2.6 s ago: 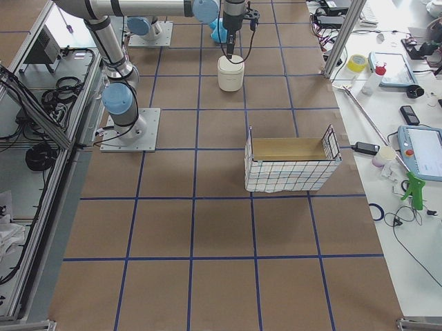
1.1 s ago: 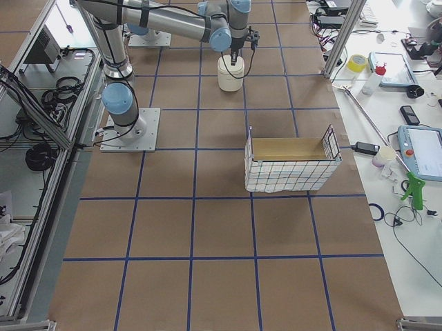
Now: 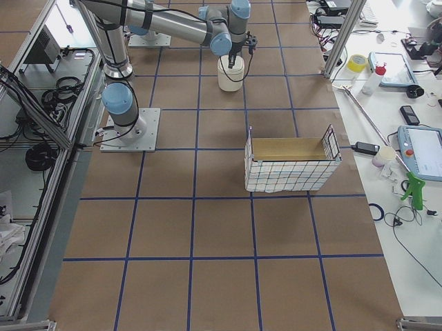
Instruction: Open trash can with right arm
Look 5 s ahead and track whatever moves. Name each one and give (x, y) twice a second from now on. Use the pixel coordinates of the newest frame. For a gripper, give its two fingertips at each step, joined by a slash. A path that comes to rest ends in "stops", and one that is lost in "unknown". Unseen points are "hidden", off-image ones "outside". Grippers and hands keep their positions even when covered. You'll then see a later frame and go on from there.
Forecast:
robot gripper: (231, 68)/(231, 67) (231, 69)/(231, 67) (231, 69)/(231, 68) (232, 68)/(232, 67) (233, 67)/(233, 65) (233, 65)/(233, 63) (232, 68)/(232, 67) (230, 65)/(230, 64) (229, 62)/(229, 60) stops

